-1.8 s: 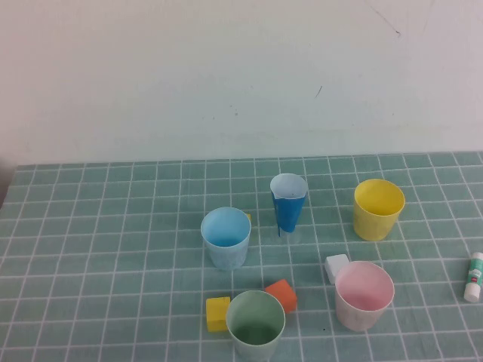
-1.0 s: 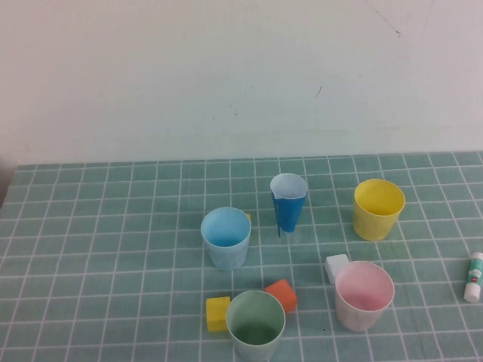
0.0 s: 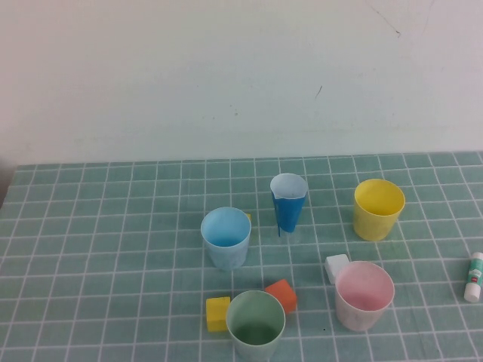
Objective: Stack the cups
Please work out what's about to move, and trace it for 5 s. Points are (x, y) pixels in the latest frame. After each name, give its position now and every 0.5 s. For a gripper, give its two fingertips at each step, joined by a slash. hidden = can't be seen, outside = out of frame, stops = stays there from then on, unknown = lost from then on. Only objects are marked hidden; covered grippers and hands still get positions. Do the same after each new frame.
light blue cup: (226, 238) (226, 238) (226, 238) (226, 238) (226, 238) (226, 238) (226, 238) (224, 234) (224, 222) (244, 264) (254, 301)
robot's left gripper: outside outside outside outside (101, 238)/(101, 238) (197, 199)/(198, 199) (194, 201)/(227, 207) (203, 227)/(213, 228) (205, 191)/(206, 191) (232, 256)/(232, 257) (245, 265)/(245, 265)

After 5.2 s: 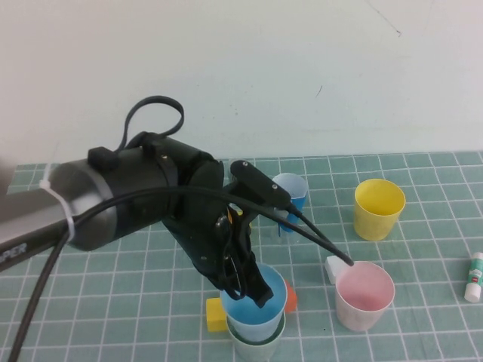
light blue cup: (254, 303) (253, 313) (255, 317) stops
yellow cup: (379, 210) (379, 210) (379, 210) (379, 210) (379, 210) (377, 210) (380, 203) (392, 168) (395, 209) (386, 256) (372, 270)
robot's left gripper: (238, 279)/(239, 279) (237, 289)/(239, 291) (195, 234)/(212, 252) (128, 142)/(128, 142) (124, 270)/(125, 271) (136, 280)/(136, 280) (142, 278)/(142, 278) (140, 273)/(140, 273) (137, 274)/(137, 274) (164, 287)/(164, 287) (169, 279)/(169, 279)
robot's right gripper: outside outside (481, 276)/(481, 276) (457, 220)/(457, 220) (398, 185)/(418, 165) (379, 211)/(394, 196) (386, 188)/(386, 188) (423, 134)/(423, 133) (403, 214)/(404, 213) (378, 225)/(379, 224) (373, 245)/(374, 244)

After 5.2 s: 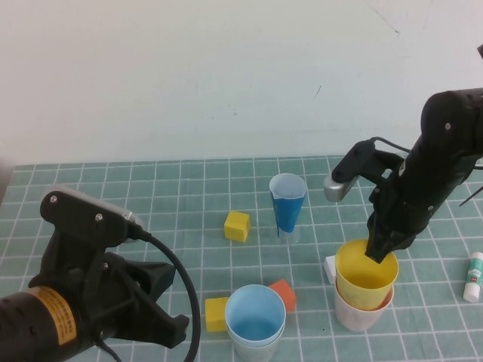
yellow cup: (366, 276) (365, 281) (365, 286) (343, 288) (291, 287) (258, 294) (256, 308) stops
pink cup: (364, 296) (364, 296) (364, 296) (342, 295) (289, 295) (257, 302) (256, 314) stops
robot's left gripper: (171, 275)/(171, 275) (171, 275)/(171, 275) (171, 276)/(171, 276) (170, 276)/(170, 276) (165, 282)/(165, 282) (164, 282)/(164, 282) (164, 283)/(164, 283) (118, 247)/(118, 247) (47, 304)/(48, 304) (29, 315)/(29, 315) (28, 315)/(28, 315)
robot's right gripper: (372, 251)/(373, 250) (370, 264)/(378, 250) (360, 272)/(373, 254) (360, 248)/(361, 247) (278, 234)/(279, 232) (262, 280)/(263, 278) (262, 288)/(269, 266) (316, 111)/(317, 107) (421, 25)/(421, 24) outside outside

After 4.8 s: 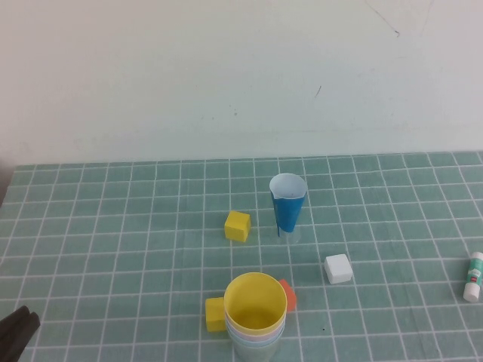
robot's left gripper: (28, 315)/(28, 315) (28, 315)/(28, 315) (28, 315)/(28, 315) outside outside outside outside outside stops

